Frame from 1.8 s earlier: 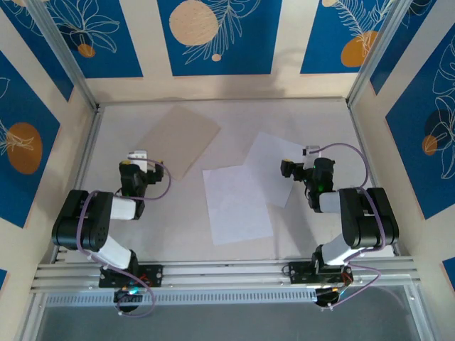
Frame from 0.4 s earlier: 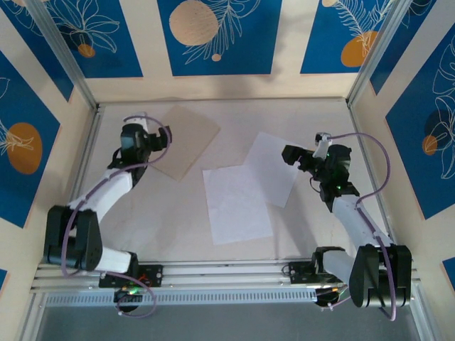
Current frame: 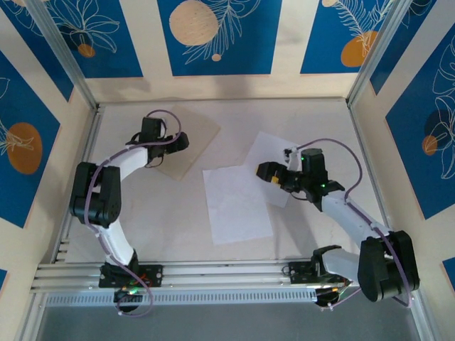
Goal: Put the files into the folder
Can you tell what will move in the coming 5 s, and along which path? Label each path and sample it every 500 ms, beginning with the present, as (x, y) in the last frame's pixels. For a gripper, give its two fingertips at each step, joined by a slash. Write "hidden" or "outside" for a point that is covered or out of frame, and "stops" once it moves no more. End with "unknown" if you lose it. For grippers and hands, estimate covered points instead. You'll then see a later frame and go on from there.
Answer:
tan folder: (177, 142) (177, 142) (180, 148) (185, 164) (188, 173) stops
white paper sheet: (237, 204) (237, 204) (237, 204) (237, 205) (237, 206) (240, 204) (249, 200) (256, 199) (264, 198) stops
white paper sheet: (272, 168) (272, 168) (272, 168) (272, 168) (272, 168) (273, 167) (276, 165) (279, 165) (282, 164) stops
robot's left gripper: (165, 147)/(185, 141) (168, 160)/(188, 153) (177, 173)/(197, 165) (193, 193)/(215, 186) (184, 193)/(207, 187) (177, 189)/(200, 182) (175, 192)/(198, 185) (159, 181)/(184, 175) (147, 181)/(170, 174) (148, 185)/(170, 176) (152, 184)/(173, 176)
robot's right gripper: (257, 170)/(271, 177) (245, 183)/(260, 188) (246, 185)/(261, 191) (246, 185)/(262, 192) (233, 190)/(249, 197) (227, 187)/(244, 194) (252, 177)/(269, 188) (247, 171)/(263, 180) (209, 176)/(223, 183) (200, 175)/(214, 182) (200, 177)/(216, 185)

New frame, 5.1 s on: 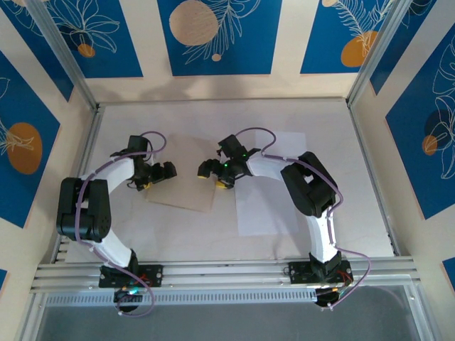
tan folder: (187, 172) (187, 170) (189, 166) (191, 167) (196, 166) (200, 166) (203, 167) (203, 165) (204, 163) (202, 163) (198, 164)
robot's left gripper: (152, 184)/(173, 176) (153, 184)/(174, 174) (160, 189)/(179, 177) (158, 182)/(180, 175) (171, 180)/(196, 188) (184, 176)/(207, 192) (191, 175)/(200, 181) (192, 172)/(194, 173) (186, 167)/(187, 167) (181, 166)/(182, 166) (150, 179)/(170, 176)
robot's right gripper: (200, 177)/(215, 184) (198, 175)/(213, 183) (193, 164)/(203, 169) (197, 168)/(198, 168) (198, 165)/(199, 166) (201, 165)/(201, 166) (200, 164)/(204, 166) (207, 151)/(219, 158) (246, 151)/(257, 160) (258, 156)/(269, 166) (258, 159)/(269, 169)

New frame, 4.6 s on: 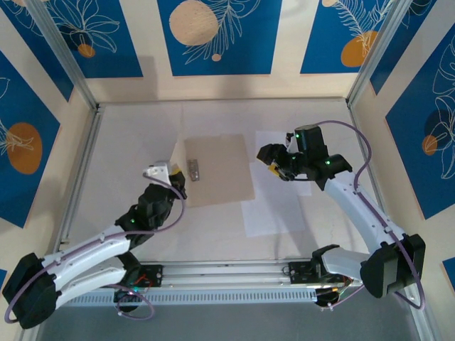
tan folder: (201, 163) (197, 164) (193, 166) (188, 170) stops
white paper sheet: (270, 198) (270, 198) (270, 198) (270, 198) (270, 198) (270, 198) (270, 198) (274, 197) (282, 196) (291, 194) (292, 194)
white paper sheet: (282, 164) (282, 164) (282, 164) (282, 164) (282, 164) (282, 164) (282, 164) (285, 163) (290, 161) (296, 159) (297, 158)
robot's left gripper: (178, 169)/(179, 169) (146, 181)/(168, 176) (134, 186)/(160, 180) (105, 185)/(133, 173) (141, 171)/(168, 169) (183, 175)/(205, 175) (219, 178)/(240, 180) (260, 192)/(280, 198) (277, 191)/(296, 197) (294, 192)/(308, 198) (284, 189)/(300, 194)
robot's right gripper: (258, 157)/(269, 167) (258, 159)/(269, 169) (259, 160)/(270, 170) (263, 160)/(274, 170) (268, 161)/(279, 171) (275, 169)/(288, 178) (286, 179)/(298, 189) (294, 177)/(304, 188) (313, 177)/(319, 190) (320, 178)/(325, 191) (317, 177)/(322, 190)

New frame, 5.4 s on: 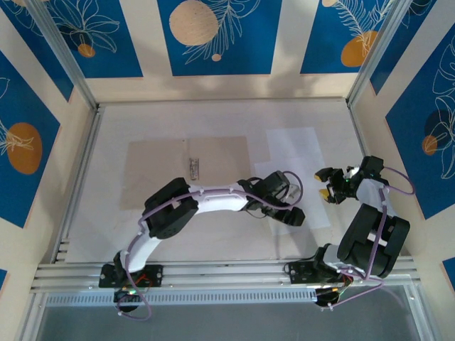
white paper sheet: (292, 194) (285, 190) (282, 187) (281, 185) (281, 185) (282, 185) (284, 186) stops
robot's left gripper: (285, 215)/(301, 221) (272, 212)/(288, 219) (261, 200)/(278, 207) (253, 174)/(274, 176) (255, 176)/(275, 178) (251, 170)/(271, 171) (251, 176)/(269, 177) (256, 181)/(268, 181) (256, 187)/(269, 188) (257, 187)/(270, 188) (256, 187)/(273, 187)
robot's right gripper: (316, 177)/(320, 190) (315, 177)/(320, 190) (305, 178)/(311, 191) (299, 174)/(306, 185) (293, 173)/(301, 184) (294, 175)/(302, 185) (298, 175)/(305, 186) (304, 177)/(312, 189) (304, 183)/(313, 195) (301, 183)/(309, 194) (298, 181)/(305, 192)

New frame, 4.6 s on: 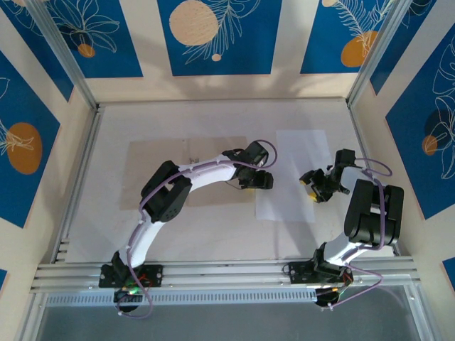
white paper sheet: (286, 185) (286, 183) (286, 181) (286, 181) (286, 180) (284, 180) (284, 180) (279, 172) (273, 164) (267, 156) (268, 157)
robot's left gripper: (257, 187)/(270, 188) (256, 187)/(273, 187) (261, 187)/(279, 183) (263, 187)/(281, 183) (264, 187)/(282, 182) (264, 187)/(281, 183) (265, 187)/(279, 183) (267, 186)/(278, 182) (261, 176)/(270, 171) (258, 163)/(265, 158) (258, 162)/(264, 157)
robot's right gripper: (301, 183)/(309, 194) (297, 181)/(304, 192) (296, 180)/(302, 191) (296, 181)/(302, 192) (293, 180)/(299, 191) (290, 180)/(296, 191) (289, 180)/(295, 191) (296, 171)/(300, 184) (295, 165)/(297, 179) (294, 159)/(294, 170) (284, 160)/(284, 166)

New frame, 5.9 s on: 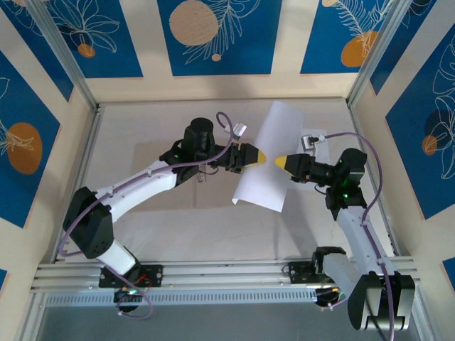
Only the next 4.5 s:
white paper sheet: (269, 157) (268, 158) (266, 159) (265, 160) (264, 160) (264, 160) (263, 159) (275, 164) (277, 169) (277, 171)
robot's left gripper: (261, 164)/(265, 159) (255, 164)/(260, 161) (253, 165)/(258, 162) (251, 165)/(257, 161) (250, 164)/(256, 161) (249, 166)/(256, 162) (227, 158)/(241, 154) (188, 171)/(208, 165) (190, 184)/(209, 180) (199, 182)/(216, 179)
robot's right gripper: (276, 160)/(275, 164) (276, 159)/(275, 162) (276, 158)/(275, 161) (276, 159)/(275, 161) (275, 159)/(275, 161) (275, 160)/(275, 160) (277, 157)/(277, 158) (279, 160)/(279, 160) (277, 167)/(277, 167) (278, 170)/(278, 170)

